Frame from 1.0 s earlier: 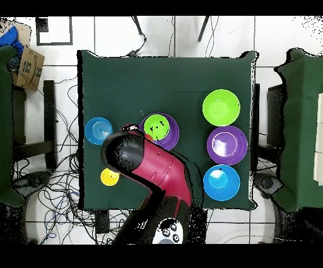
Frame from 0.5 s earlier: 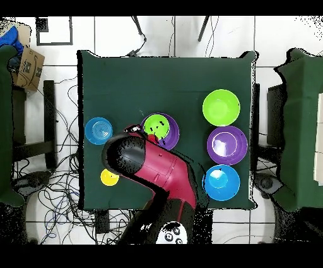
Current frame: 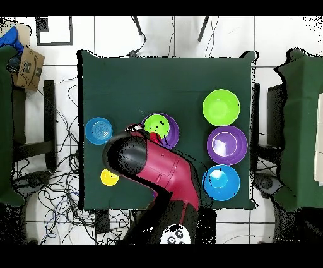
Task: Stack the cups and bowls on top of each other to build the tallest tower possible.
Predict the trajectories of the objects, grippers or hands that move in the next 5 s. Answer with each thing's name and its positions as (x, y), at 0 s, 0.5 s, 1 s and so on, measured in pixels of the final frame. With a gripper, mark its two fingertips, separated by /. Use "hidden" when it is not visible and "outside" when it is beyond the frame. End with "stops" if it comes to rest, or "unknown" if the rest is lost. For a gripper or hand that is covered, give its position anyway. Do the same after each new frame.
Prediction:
small red cup: (153, 140) (156, 133) hidden hidden hidden hidden hidden hidden hidden hidden hidden
gripper: (149, 135)/(149, 135) (152, 127)/(152, 127) (162, 112)/(162, 112) (160, 114)/(160, 114) (155, 117)/(155, 117) (150, 117)/(150, 117) (148, 117)/(148, 117) (146, 118)/(146, 118) (148, 119)/(148, 119) (149, 127)/(149, 127) (151, 130)/(151, 130)

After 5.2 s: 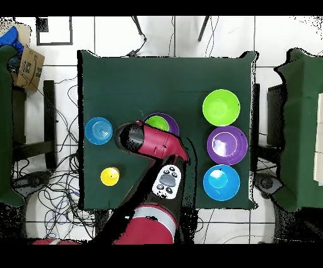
gripper: (152, 131)/(152, 131) (152, 132)/(152, 132) (152, 132)/(152, 132) (151, 129)/(151, 129) (150, 124)/(150, 124) (150, 120)/(150, 120) stops

